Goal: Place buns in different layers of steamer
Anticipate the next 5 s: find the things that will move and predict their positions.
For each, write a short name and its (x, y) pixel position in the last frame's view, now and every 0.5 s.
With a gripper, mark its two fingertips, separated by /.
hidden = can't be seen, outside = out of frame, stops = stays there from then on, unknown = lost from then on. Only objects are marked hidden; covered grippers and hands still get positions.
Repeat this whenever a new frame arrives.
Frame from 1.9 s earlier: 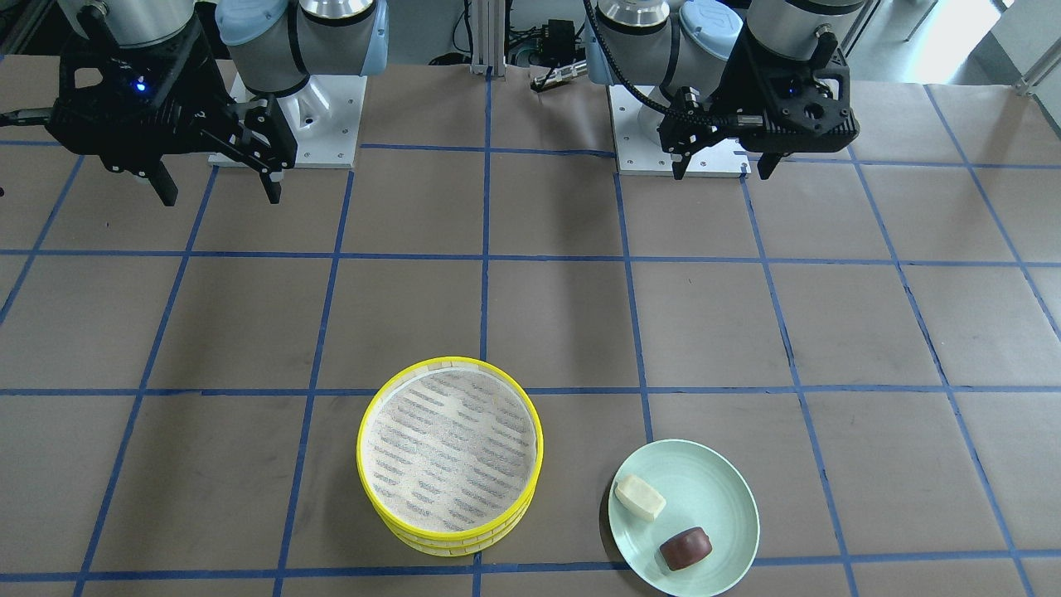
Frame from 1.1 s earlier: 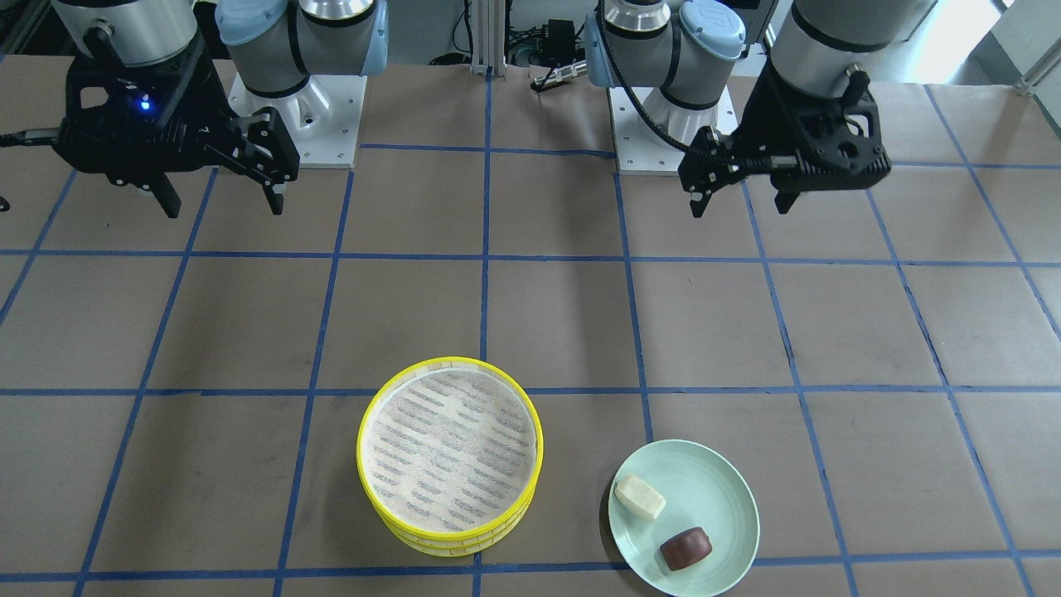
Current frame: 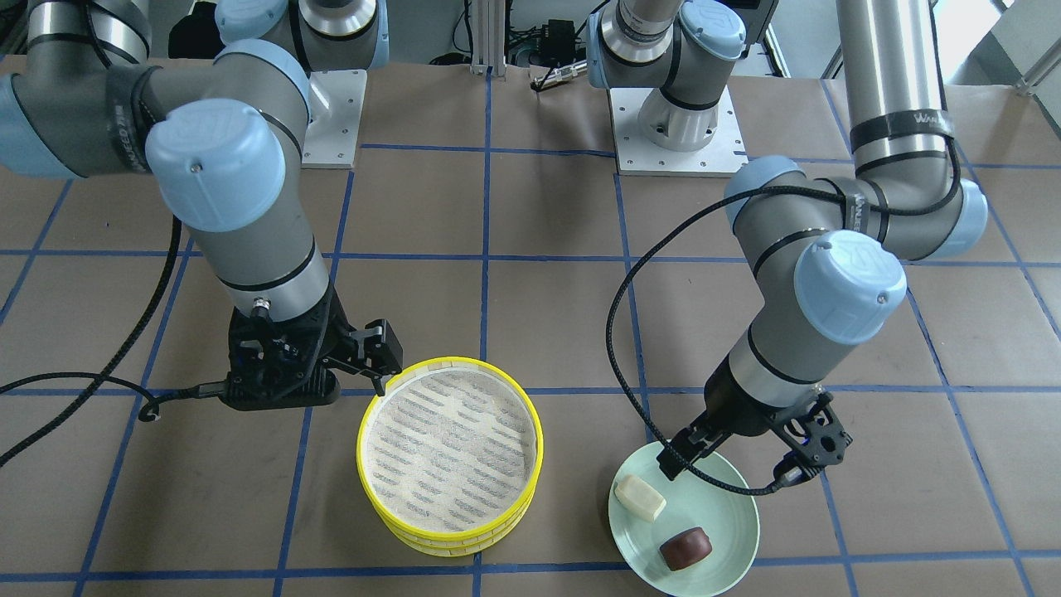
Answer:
yellow steamer layer with cloth liner: (449, 451) (449, 451) (449, 451) (452, 446) (456, 440) (421, 421) (368, 398) (314, 371) (247, 328) (224, 313) (225, 313)
yellow slatted steamer layer: (451, 464) (451, 464) (451, 464) (454, 461) (458, 457) (463, 453) (469, 448) stops
white bun: (638, 496) (638, 496) (638, 496) (640, 492) (642, 487) (646, 484) (651, 481) (655, 479) hidden hidden (433, 471)
robot's left gripper: (722, 434)/(674, 471) (697, 474)/(656, 512) (689, 487)/(648, 526) (681, 487)/(644, 523) (666, 499)/(652, 513) (673, 507)/(668, 510) (692, 506)/(688, 509) (664, 492)/(659, 494) (555, 460)/(550, 462) (496, 446)/(486, 449) (526, 434)/(468, 446)
robot's right gripper: (379, 387)/(299, 394) (400, 415)/(324, 421) (408, 428)/(336, 434) (408, 434)/(341, 440) (385, 439)/(360, 441) (367, 435)/(361, 436) (322, 413)/(314, 413) (210, 368)/(202, 369) (125, 315)/(116, 315) stops

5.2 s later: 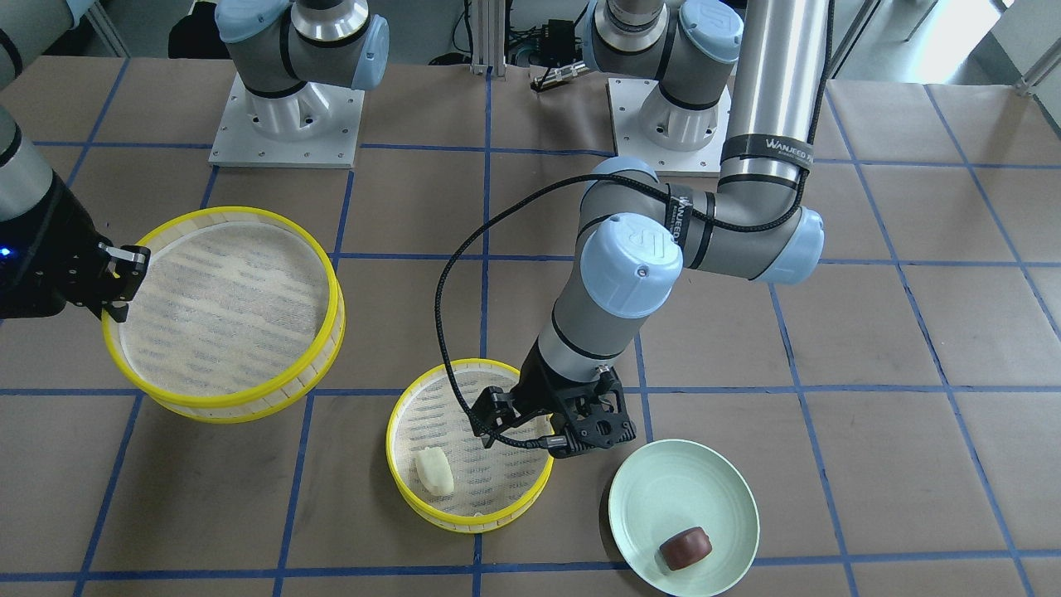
yellow steamer layer with cloth liner: (225, 313) (227, 315) (228, 315) (235, 318) (256, 326) (308, 342) (367, 360) (420, 380) (444, 408) (458, 416) (471, 419)
brown bun: (685, 547) (685, 547) (685, 547) (685, 547) (685, 547) (685, 547) (688, 548) (690, 549) (693, 549) (700, 536) (707, 519)
robot's left gripper: (555, 430)/(490, 444) (681, 433)/(619, 454) (736, 446)/(676, 470) (739, 484)/(680, 506) (734, 512)/(677, 534) (731, 527)/(674, 548) (727, 532)/(672, 554) (725, 537)/(675, 557) (707, 546)/(690, 553) (713, 535)/(703, 539) (717, 514)/(707, 517)
robot's right gripper: (123, 315)/(115, 315) (126, 316)/(117, 316) (126, 316)/(118, 317) (129, 317)/(120, 318) (158, 327)/(150, 328) (210, 339)/(202, 340) (257, 346)/(249, 347) (335, 375)/(328, 375) (355, 403)/(348, 403) (378, 406)/(372, 406) (389, 411)/(382, 411)

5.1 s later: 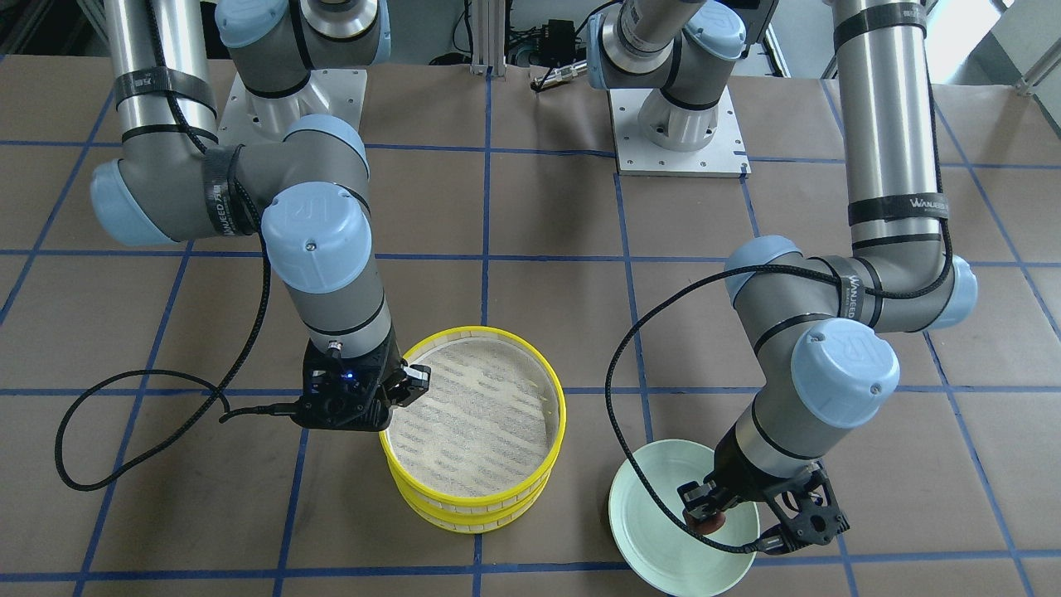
brown bun: (708, 517) (710, 511) (711, 504) (711, 498) (710, 492) (711, 487) (714, 481) (689, 454) (553, 411) (507, 413) (472, 420)
robot's left gripper: (717, 513)/(707, 517) (720, 507)/(710, 510) (719, 503)/(710, 506) (720, 495)/(710, 499) (720, 485)/(710, 488) (720, 481)/(710, 485) (723, 477)/(713, 481) (711, 452)/(700, 456) (569, 404)/(558, 408) (509, 413)/(490, 419) (526, 412)/(465, 437)
robot's right gripper: (389, 412)/(382, 411) (390, 416)/(383, 416) (389, 419)/(383, 418) (388, 420)/(381, 420) (386, 421)/(379, 421) (393, 421)/(375, 420) (407, 416)/(351, 413) (356, 342)/(275, 343) (293, 210)/(203, 214) (295, 175)/(202, 187) (294, 179)/(202, 191)

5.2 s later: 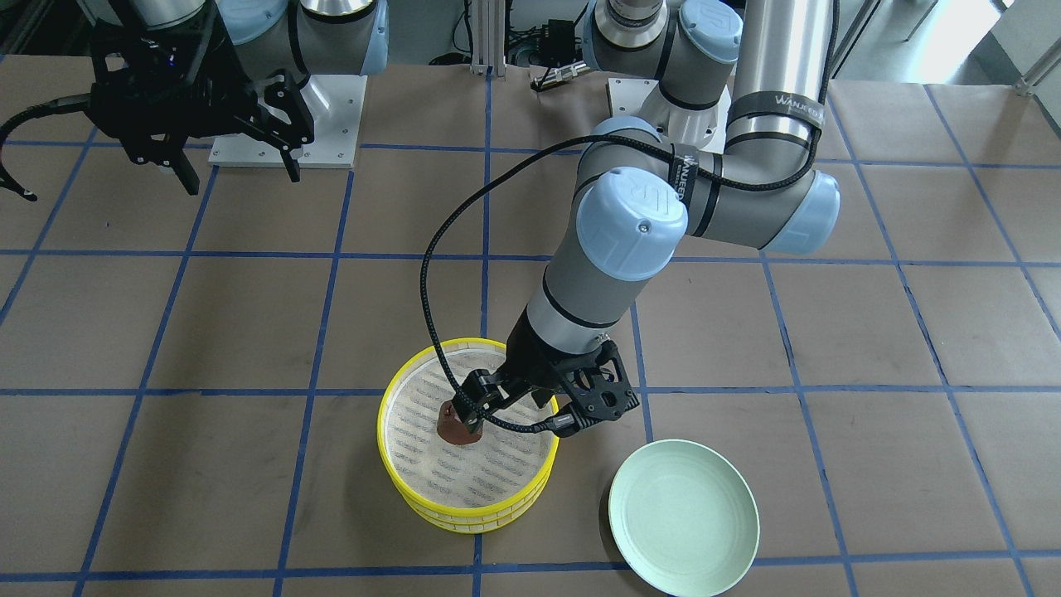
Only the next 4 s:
brown bun: (459, 423) (449, 423) (440, 423) stops
robot's left gripper: (537, 404)/(473, 428) (653, 363)/(584, 381) (758, 250)/(681, 260) (753, 160)/(677, 167) (748, 150)/(673, 156) (744, 181)/(667, 184) (742, 192)/(665, 196) stops

